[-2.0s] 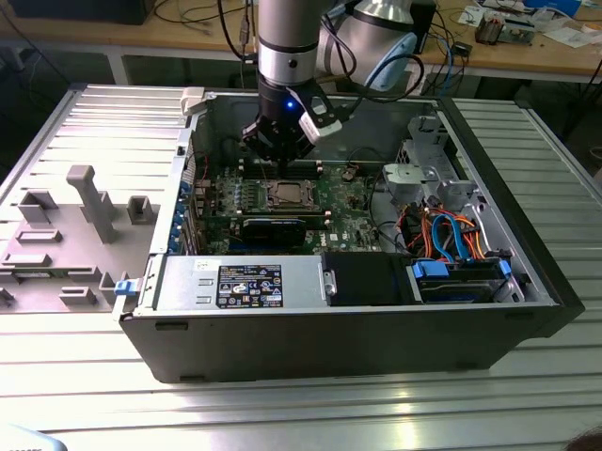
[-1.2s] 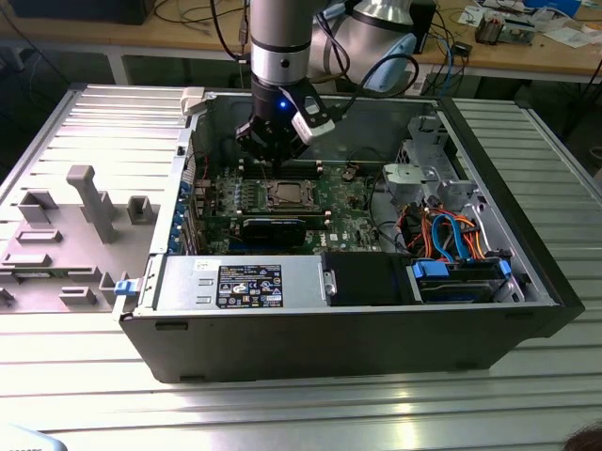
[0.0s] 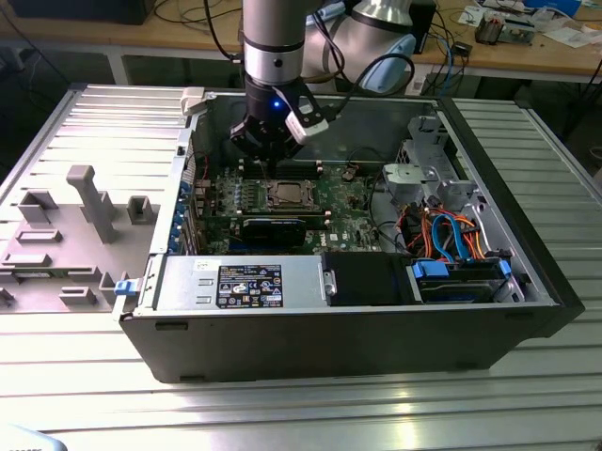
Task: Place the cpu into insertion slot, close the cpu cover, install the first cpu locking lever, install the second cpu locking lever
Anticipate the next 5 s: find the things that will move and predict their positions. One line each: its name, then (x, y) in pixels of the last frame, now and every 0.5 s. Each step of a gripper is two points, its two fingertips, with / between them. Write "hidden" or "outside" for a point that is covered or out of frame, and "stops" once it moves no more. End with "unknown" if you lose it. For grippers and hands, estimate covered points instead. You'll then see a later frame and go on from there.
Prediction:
gripper: (271, 177)/(271, 177) (270, 177)/(269, 177) (268, 177)/(268, 177) (267, 177)/(267, 177) (267, 177)/(266, 177) (266, 177)/(265, 177) (263, 177)/(263, 177) (259, 176)/(259, 176) (256, 171)/(255, 171) (253, 168)/(253, 168) (251, 165)/(251, 165)

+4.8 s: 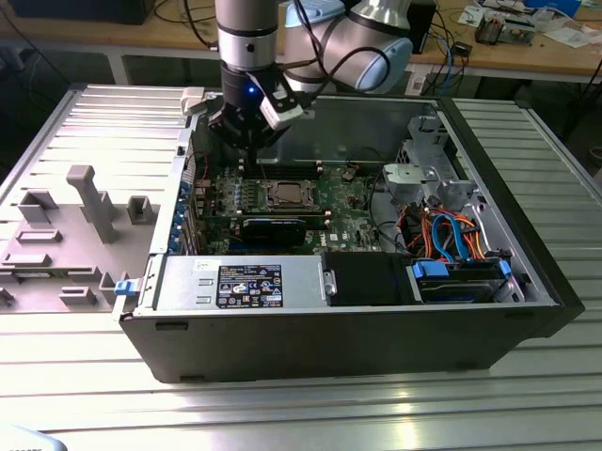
first metal CPU locking lever: (262, 170) (262, 170) (262, 170) (262, 170) (262, 170) (262, 170) (264, 169) (265, 169) (266, 169) (268, 168) (276, 169)
gripper: (252, 166)/(251, 166) (250, 163)/(250, 163) (250, 159)/(250, 159) (250, 157)/(250, 157) (250, 157)/(250, 157) (252, 157)/(251, 157) (255, 157)/(254, 157) (257, 157)/(257, 157) (259, 157)/(259, 157) (263, 157)/(263, 157) (266, 157)/(266, 157)

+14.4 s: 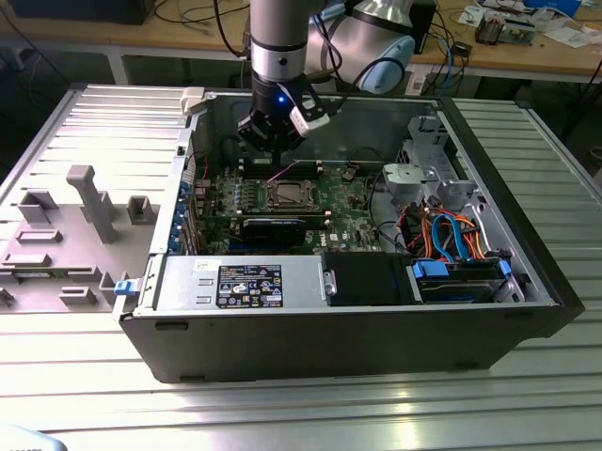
gripper: (275, 167)/(275, 167) (276, 168)/(275, 168) (276, 168)/(275, 168) (276, 169)/(276, 169) (276, 169)/(276, 169) (277, 170)/(276, 170) (277, 171)/(277, 171) (279, 172)/(278, 172) (280, 173)/(280, 173) (283, 175)/(282, 175) (286, 176)/(285, 176)

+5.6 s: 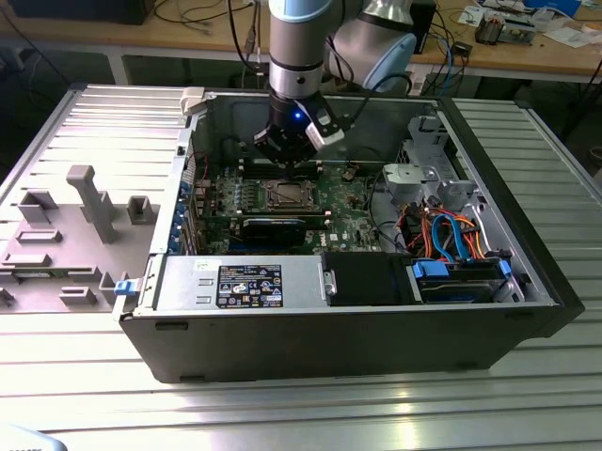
gripper: (289, 178)/(288, 178) (291, 179)/(291, 179) (292, 180)/(292, 180) (293, 179)/(292, 180) (293, 176)/(293, 176) (293, 179)/(293, 179) (294, 187)/(294, 187) (295, 194)/(294, 194) (295, 191)/(295, 192) (295, 187)/(295, 187) (295, 186)/(295, 186)

